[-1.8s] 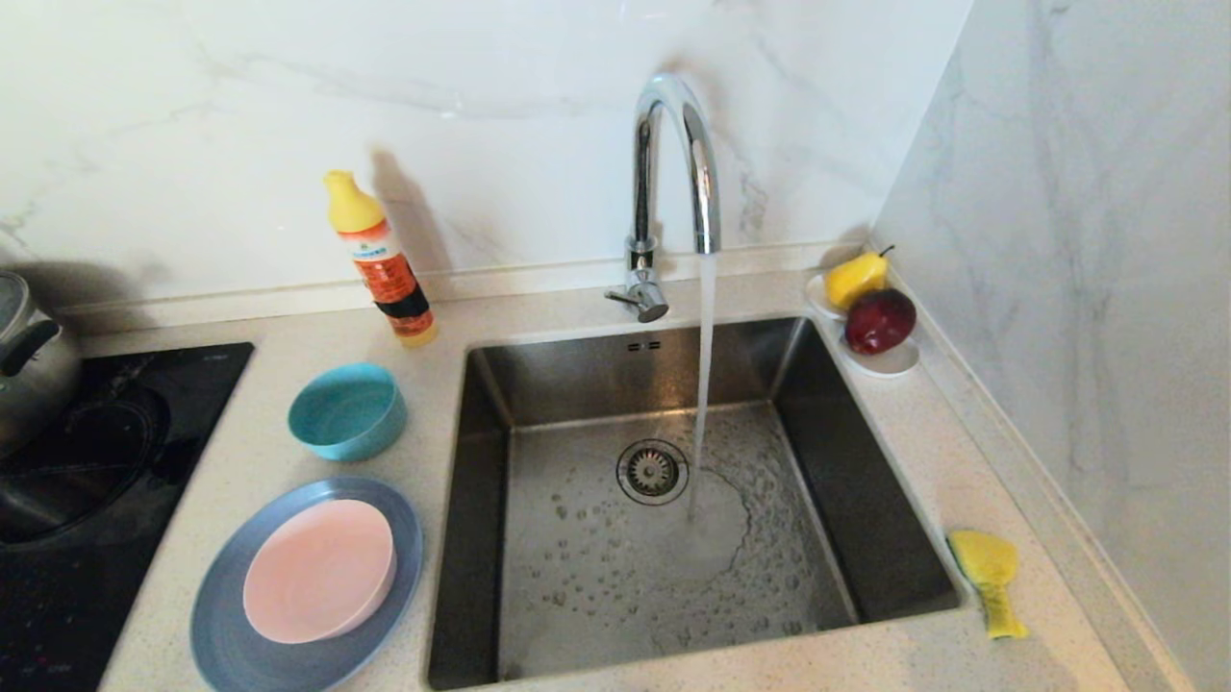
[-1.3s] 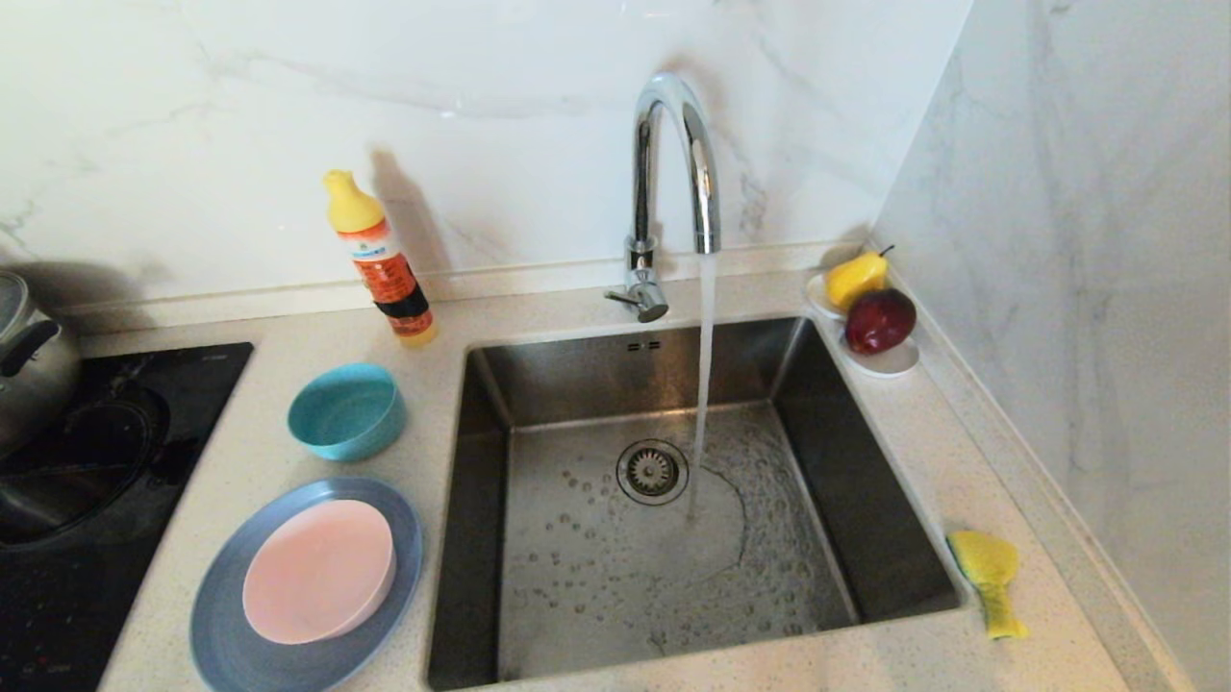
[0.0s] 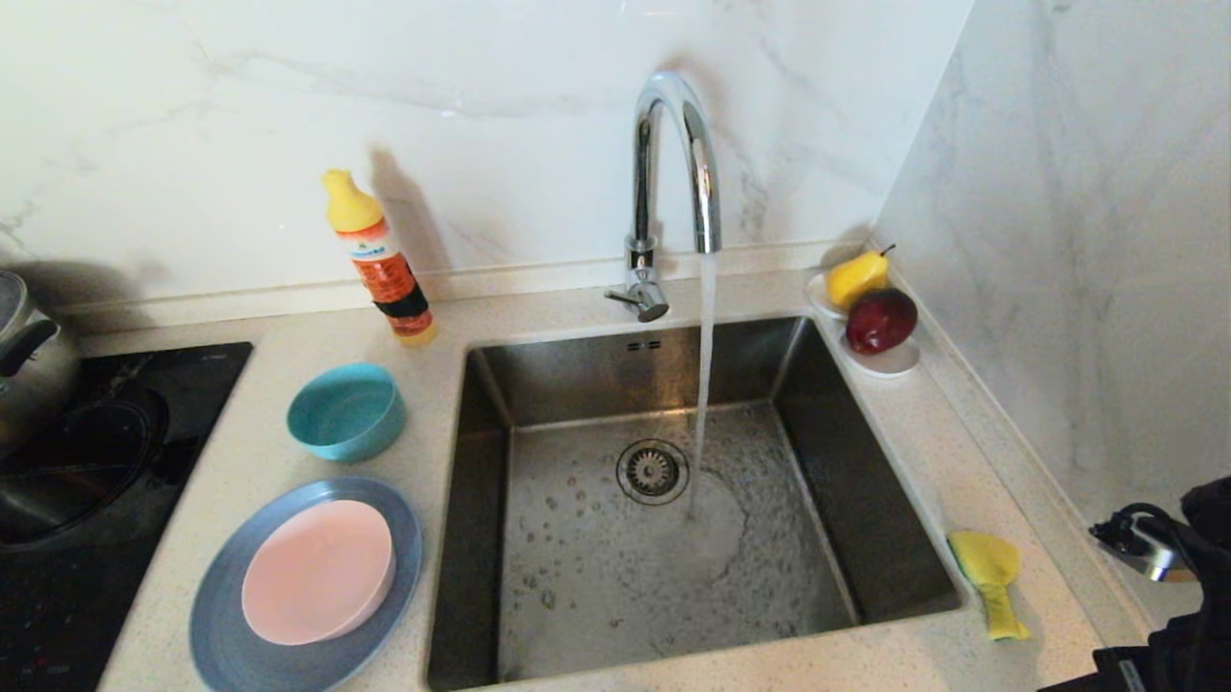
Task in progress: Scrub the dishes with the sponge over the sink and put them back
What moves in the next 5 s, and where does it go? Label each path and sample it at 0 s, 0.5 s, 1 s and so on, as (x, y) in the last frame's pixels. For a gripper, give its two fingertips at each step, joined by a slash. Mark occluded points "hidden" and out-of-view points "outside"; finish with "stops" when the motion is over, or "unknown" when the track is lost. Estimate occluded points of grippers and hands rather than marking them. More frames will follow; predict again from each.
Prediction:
robot's right gripper: outside (1001, 685)/outside (980, 669)/(1087, 686) (984, 672)/(1076, 687) (1025, 680)/(1028, 680) (1022, 669)/(1024, 670) (999, 664)/(1048, 672) (963, 622)/(1049, 642) (955, 598)/(1051, 623) (994, 615)/(1009, 618) (1005, 616)/(1008, 617)

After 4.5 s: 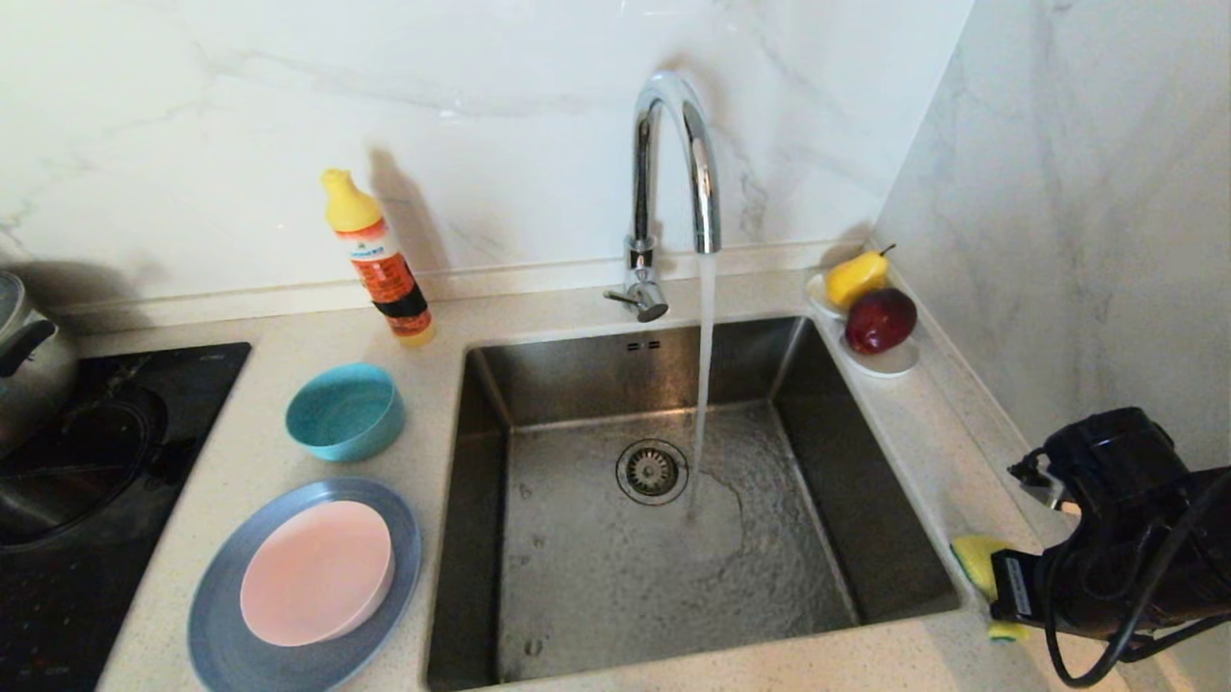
yellow and green sponge: (994, 582) (997, 586) (1002, 604) (996, 621) (990, 638) (986, 649) (987, 637) (982, 627) stops
robot's left gripper: outside outside outside outside outside outside (95, 512)/(97, 512) (237, 425)/(297, 401) (241, 442)/(319, 403) (254, 442)/(337, 399) (273, 446)/(339, 408)
robot's right gripper: (998, 616)/(1006, 618) (1007, 615)/(1009, 616) (1010, 638)/(1012, 638) (1005, 665)/(1006, 665) (992, 682)/(993, 681) (993, 690)/(995, 689) (989, 673)/(991, 672) (988, 663)/(990, 663) stops

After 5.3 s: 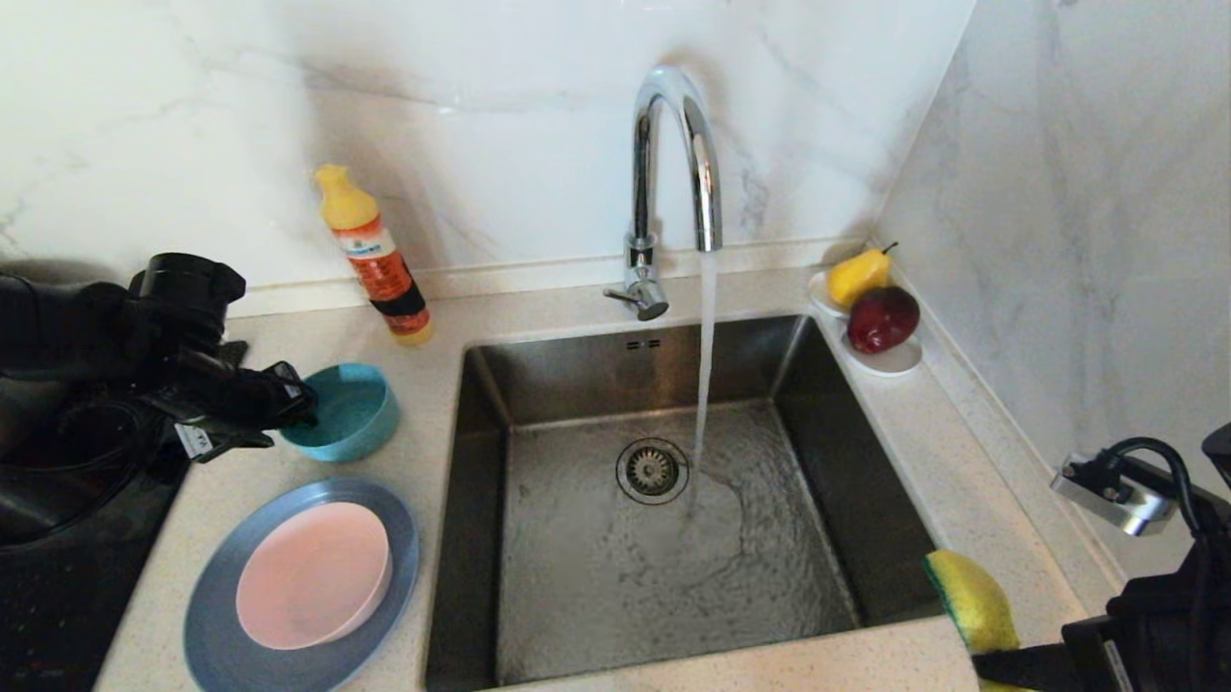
teal bowl: (339, 411) (286, 410) (287, 383) (291, 355) (366, 355) (587, 414) (676, 425) (702, 416) (710, 408) (694, 414) (666, 414)
yellow and green sponge: (979, 625) (981, 614) (984, 613) (988, 612) (991, 611) (992, 609) (992, 601) (986, 589) stops
robot's left gripper: (269, 442)/(303, 423) (239, 440)/(241, 438) (183, 388)/(186, 386) (94, 319)/(98, 316) (348, 372)/(352, 371) (553, 423)/(556, 422) (633, 423)/(636, 422) (653, 418)/(656, 418) (663, 407)/(665, 407) (658, 415)/(661, 415) (615, 414)/(618, 413)
robot's right gripper: (984, 659)/(986, 659) (981, 645)/(983, 645) (984, 645)/(985, 645) (988, 647)/(990, 647) (991, 644)/(992, 644) (993, 641)/(994, 640) (990, 630)/(992, 630) (984, 621)/(986, 621) stops

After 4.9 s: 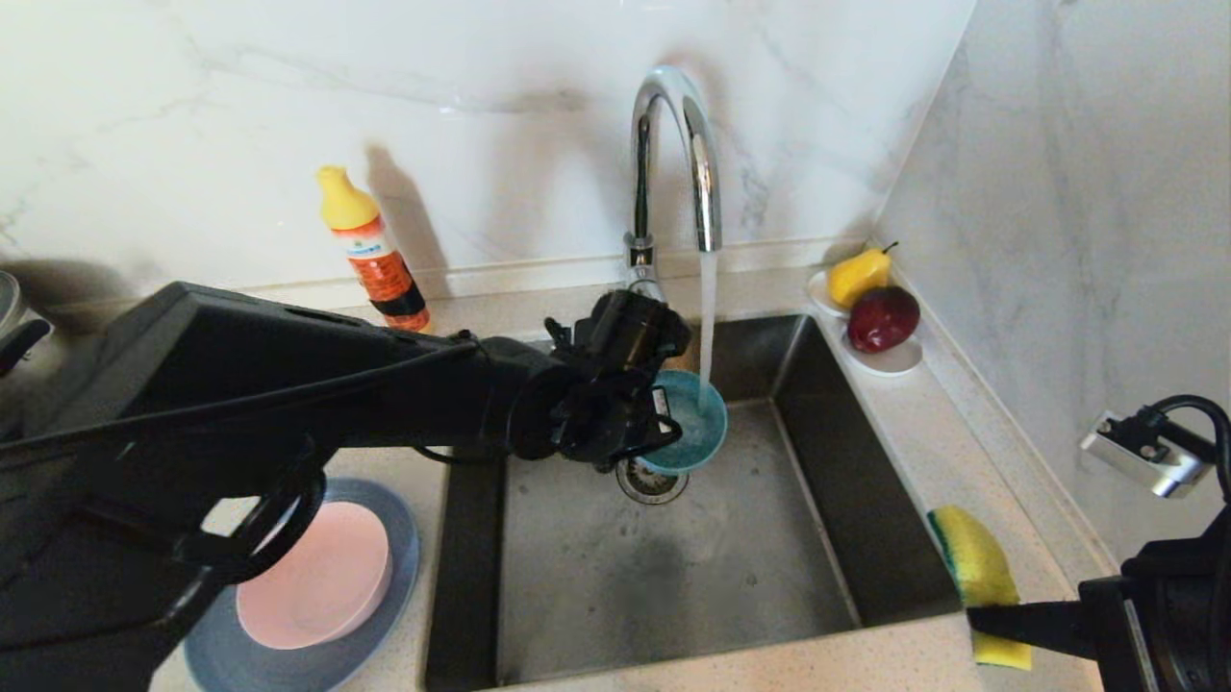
teal bowl: (673, 423) (619, 356) (585, 302) (569, 253) (533, 211) (530, 233) (543, 378) (542, 494) (574, 472) (606, 450) (625, 438)
yellow and green sponge: (981, 582) (974, 599) (966, 605) (956, 604) (952, 609) (952, 603) (949, 593) (910, 580) (817, 561) (725, 542) (660, 523)
robot's left gripper: (622, 420)/(624, 420) (568, 345)/(570, 345) (531, 288)/(534, 288) (512, 228)/(515, 227) (475, 187)/(479, 187) (463, 179)/(467, 179) (503, 359)/(506, 359) (498, 496)/(502, 497) (535, 429)/(539, 429) (556, 416)/(559, 416) (565, 408)/(569, 409)
robot's right gripper: (979, 612)/(980, 612) (972, 628)/(973, 628) (963, 633)/(965, 632) (954, 632)/(955, 632) (948, 635)/(950, 635) (950, 632)/(951, 632) (945, 611)/(946, 611) (918, 600)/(919, 600) (812, 590)/(813, 590) (699, 585)/(701, 585) (653, 544)/(655, 544)

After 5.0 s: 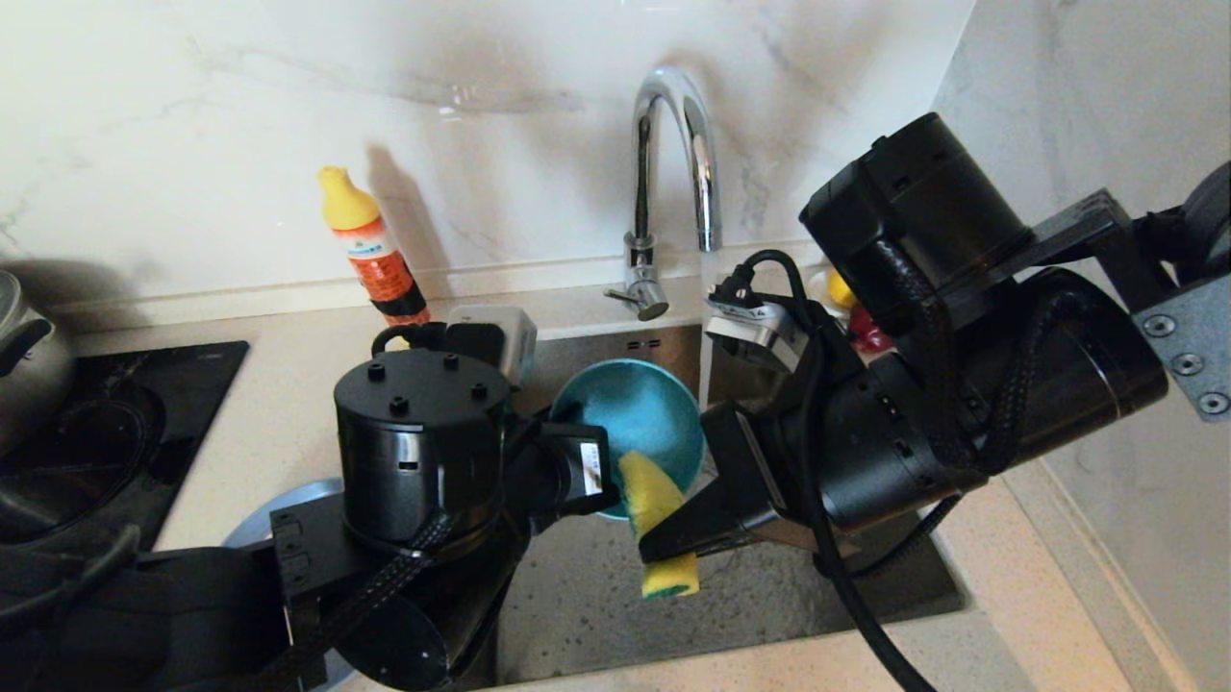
yellow and green sponge: (660, 523) (662, 484) (643, 449) (635, 436) (664, 458) (638, 503) (630, 471) (655, 414) (669, 434) (650, 462) (633, 456)
robot's right gripper: (653, 544)/(655, 544) (654, 486)/(656, 486) (628, 468)/(630, 469) (632, 448)/(635, 449) (669, 479)/(671, 480) (627, 530)/(629, 531) (613, 481)/(615, 481) (647, 417)/(649, 418) (677, 448)/(678, 449) (650, 484)/(652, 484) (620, 478)/(622, 479)

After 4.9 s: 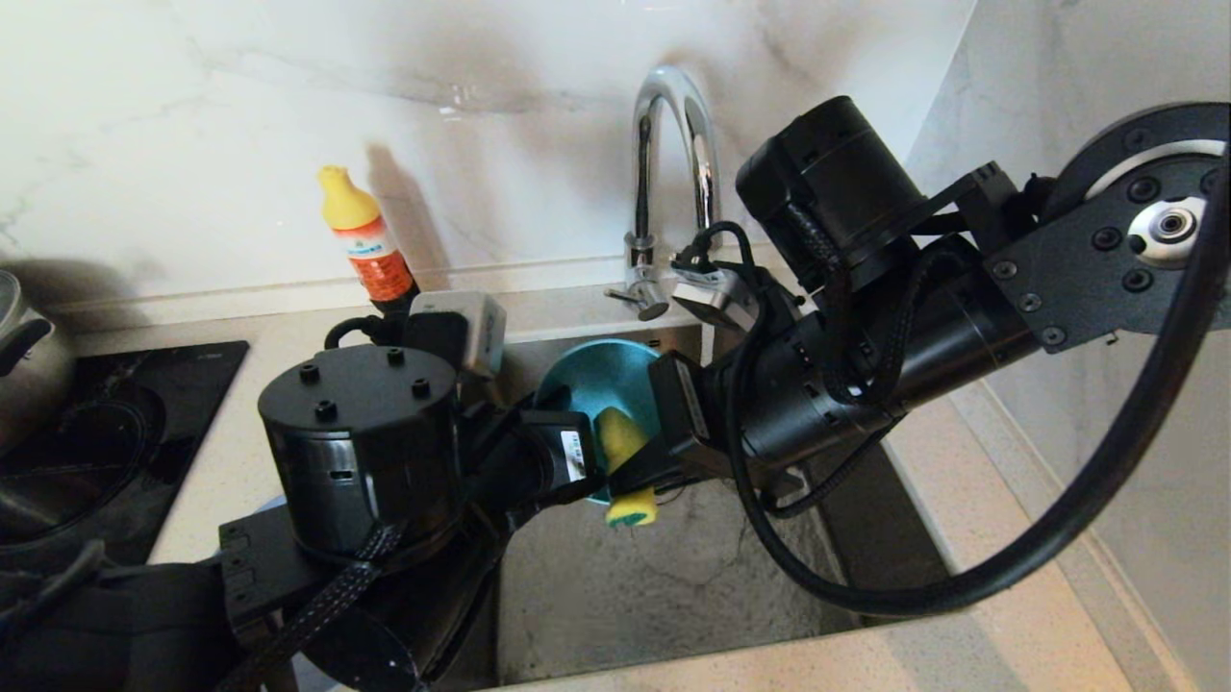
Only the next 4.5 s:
teal bowl: (614, 423) (613, 423) (612, 425) (610, 423) (609, 424) (608, 424) (613, 430) (633, 465) (657, 460) (667, 434)
yellow and green sponge: (625, 465) (653, 432) (662, 400) (630, 430) (646, 428) (675, 418) (747, 398) (863, 392) (958, 414) (981, 435)
robot's left gripper: (554, 393)/(557, 393) (552, 393)/(556, 393) (550, 396)/(554, 396) (548, 394)/(552, 394) (548, 393)/(552, 393) (547, 397)/(551, 397) (549, 394)/(552, 394) (578, 444)/(581, 444) (609, 456)/(611, 455) (618, 440)/(620, 440)
robot's right gripper: (620, 481)/(622, 481) (650, 444)/(652, 445) (650, 389)/(652, 390) (619, 425)/(621, 426) (614, 493)/(616, 493) (687, 433)/(688, 433) (749, 398)/(750, 399) (856, 387)/(857, 389) (960, 426)/(961, 427) (976, 442)/(977, 444)

